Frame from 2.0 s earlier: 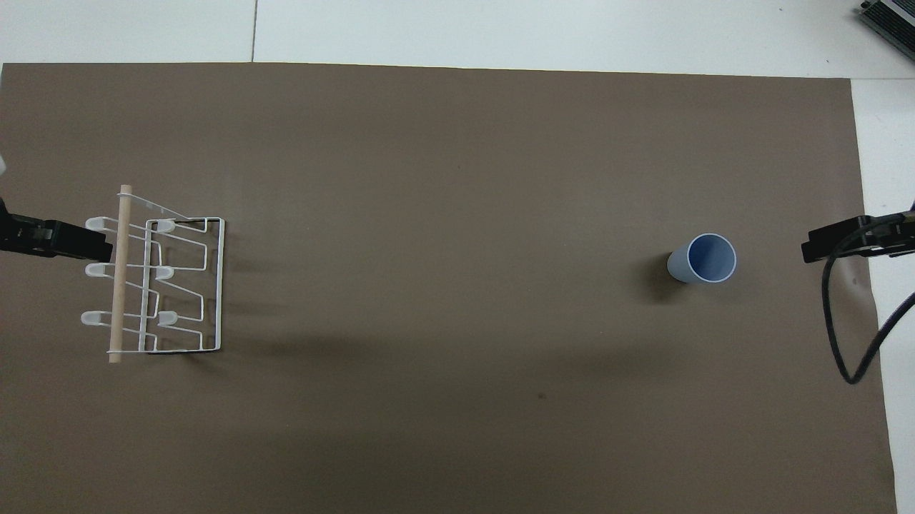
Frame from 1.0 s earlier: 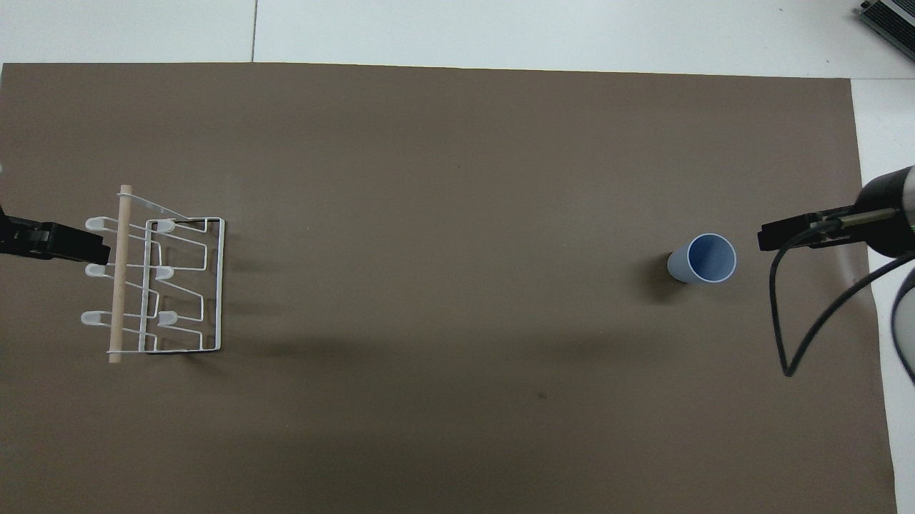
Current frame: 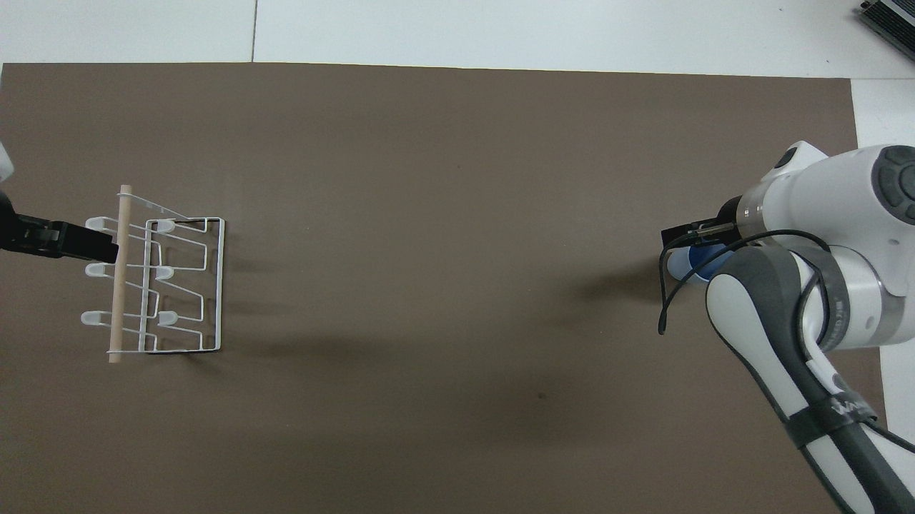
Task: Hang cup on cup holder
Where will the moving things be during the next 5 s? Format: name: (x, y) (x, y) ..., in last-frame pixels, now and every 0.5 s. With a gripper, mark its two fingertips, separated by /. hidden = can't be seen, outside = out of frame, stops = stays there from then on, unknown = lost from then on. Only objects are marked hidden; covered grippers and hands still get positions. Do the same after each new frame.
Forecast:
blue cup: (702, 260) (702, 260) (702, 260) (702, 260) (705, 258) (733, 246) (794, 255) (744, 257) (641, 260) (544, 274) (408, 276)
robot's left gripper: (107, 252)/(32, 243) (131, 253)/(56, 241) (133, 253)/(58, 240) (134, 253)/(58, 240) (129, 253)/(53, 241) (129, 253)/(53, 241) (134, 251)/(58, 238) (133, 241)/(57, 228) (154, 244)/(83, 226) (202, 265)/(150, 217) (251, 283)/(219, 219)
robot's right gripper: (724, 233)/(668, 242) (710, 254)/(658, 262) (708, 260)/(658, 267) (685, 264)/(673, 266) (683, 265)/(680, 265) (711, 247)/(708, 247) (768, 262)/(765, 262) (734, 264)/(731, 265) (639, 265)/(637, 265) (555, 274)/(554, 274) (402, 273)/(399, 272)

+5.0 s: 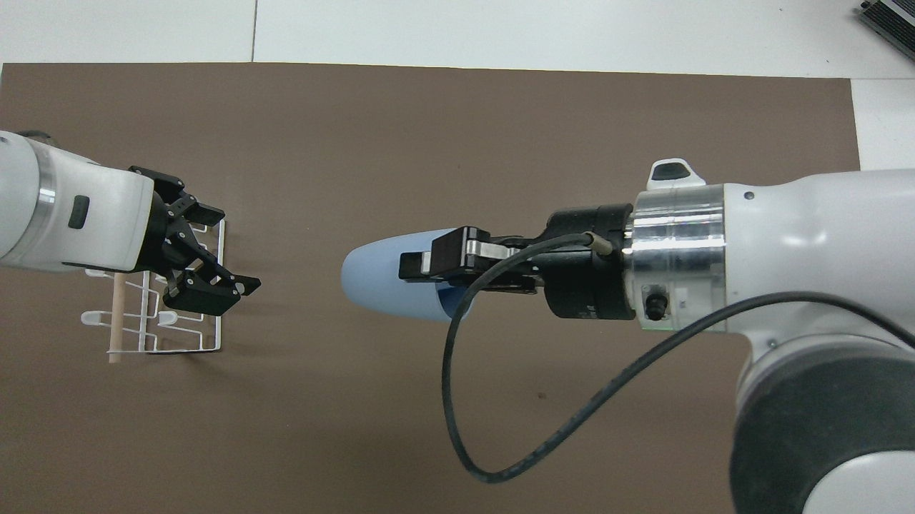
blue cup: (409, 276) (364, 292) (359, 295) (359, 296) (360, 298) (361, 303) (364, 307) (342, 303) (261, 289) (175, 260) (154, 253)
robot's left gripper: (250, 283)/(218, 220) (284, 308)/(279, 228) (306, 340)/(312, 250) (319, 346)/(321, 255) (354, 350)/(353, 258) (360, 336)/(358, 266) (364, 341)/(363, 271) (344, 333)/(342, 265) (252, 317)/(250, 253) (155, 289)/(147, 226) (115, 295)/(106, 235)
robot's right gripper: (404, 272)/(401, 272) (357, 287)/(354, 286) (353, 290)/(350, 289) (354, 290)/(350, 289) (353, 292)/(350, 291) (353, 297)/(350, 296) (368, 290)/(348, 283) (400, 284)/(351, 266) (482, 276)/(435, 268) (597, 252)/(547, 256) (704, 251)/(650, 253)

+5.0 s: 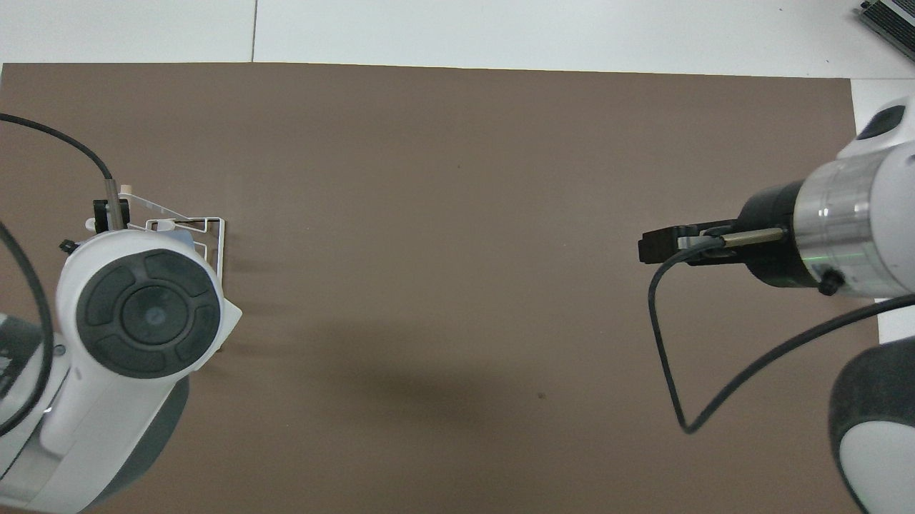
blue cup: (154, 253) (128, 244) (125, 236) (109, 231) (106, 228) (104, 228) (101, 228) (123, 229) (190, 232) stops
robot's left gripper: (115, 295)/(106, 235) (117, 280)/(116, 225) (119, 260)/(119, 207) (106, 253)/(105, 202) (102, 250)/(102, 200) (100, 250)/(100, 200) (97, 250)/(96, 200) (97, 255)/(96, 196) (96, 257)/(95, 193) (98, 273)/(81, 207) (123, 285)/(77, 229)
robot's right gripper: (701, 251)/(648, 253) (788, 268)/(732, 269) (833, 270)/(778, 268) (818, 277)/(766, 277) (833, 280)/(763, 279) (850, 270)/(775, 268) (866, 270)/(790, 266) stops

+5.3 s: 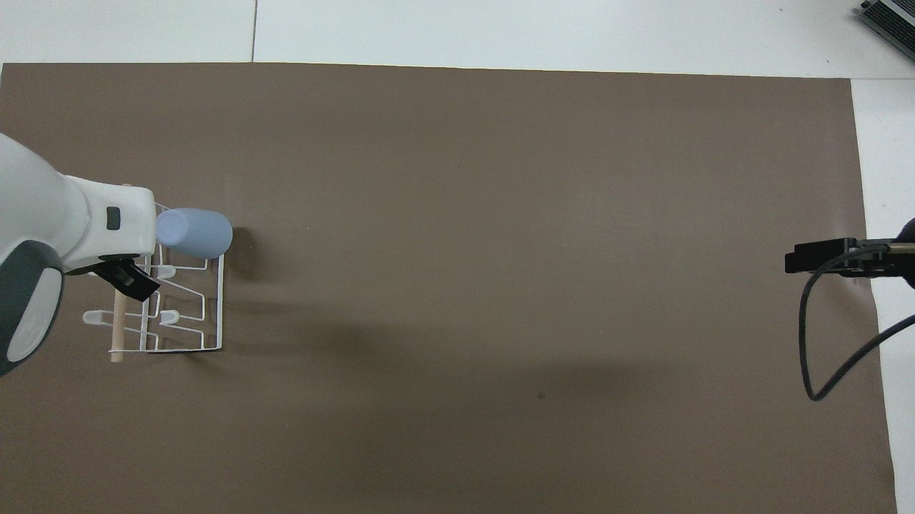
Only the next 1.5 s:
robot's left gripper: (138, 278)/(80, 233) (152, 258)/(86, 224) (115, 245)/(42, 223) (120, 248)/(46, 231)

